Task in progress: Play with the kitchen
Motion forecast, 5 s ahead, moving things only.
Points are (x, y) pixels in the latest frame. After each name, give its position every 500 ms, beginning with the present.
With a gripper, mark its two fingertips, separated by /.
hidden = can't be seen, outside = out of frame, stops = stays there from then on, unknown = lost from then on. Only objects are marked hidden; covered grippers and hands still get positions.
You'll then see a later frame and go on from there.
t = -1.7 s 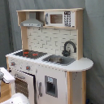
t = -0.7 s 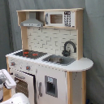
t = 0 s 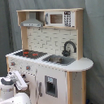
gripper: (25, 75)/(29, 82) (19, 69)/(24, 75) (14, 67)/(20, 72) (10, 65)/(17, 70) (8, 64)/(15, 68) (9, 63)/(15, 69) (9, 63)/(15, 69) (10, 62)/(15, 69) (11, 61)/(16, 68) (13, 64)/(13, 64) (13, 64)/(13, 64)

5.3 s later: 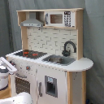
gripper: (13, 63)/(13, 63) (13, 63)/(13, 63) (13, 63)/(13, 63) (13, 63)/(13, 63) (13, 63)/(13, 63) (10, 63)/(17, 64) (6, 65)/(12, 67) (4, 63)/(11, 65) (3, 56)/(9, 58) (3, 48)/(10, 50) (4, 39)/(11, 41)

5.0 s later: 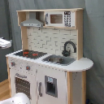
gripper: (4, 39)/(11, 41) (7, 33)/(14, 35) (11, 29)/(18, 31) (17, 27)/(25, 29) (23, 25)/(31, 27) (28, 24)/(36, 25) (36, 24)/(44, 24) (40, 24)/(47, 24) (42, 24)/(49, 25) (43, 22)/(51, 22) (43, 21)/(50, 22)

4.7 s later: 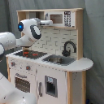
white microwave door with keypad: (60, 19) (60, 19) (59, 19) (59, 19) (58, 19) stops
gripper: (43, 22)/(51, 22) (45, 21)/(49, 22) (45, 22)/(45, 22) (44, 22)/(44, 22) (44, 22)/(44, 22) (43, 22)/(43, 22) (42, 23)/(42, 23) (40, 22)/(44, 22) (32, 19)/(41, 19) (26, 16)/(35, 16) (22, 14)/(31, 15)

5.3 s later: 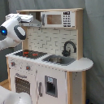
gripper: (21, 14)/(30, 15) (19, 13)/(28, 14) (18, 12)/(27, 14) (18, 12)/(26, 15) (17, 13)/(26, 17) (17, 14)/(25, 19) (17, 14)/(24, 20) (17, 15)/(24, 21) (17, 14)/(24, 21) (18, 14)/(24, 22) (19, 15)/(24, 23)

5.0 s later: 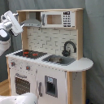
gripper: (19, 15)/(24, 23) (20, 15)/(25, 24) (21, 16)/(25, 25) (22, 17)/(26, 26) (24, 17)/(28, 27) (28, 17)/(31, 27) (32, 17)/(34, 27) (37, 18)/(39, 28) (39, 23)/(39, 23) (41, 22)/(41, 22) (46, 22)/(46, 22)

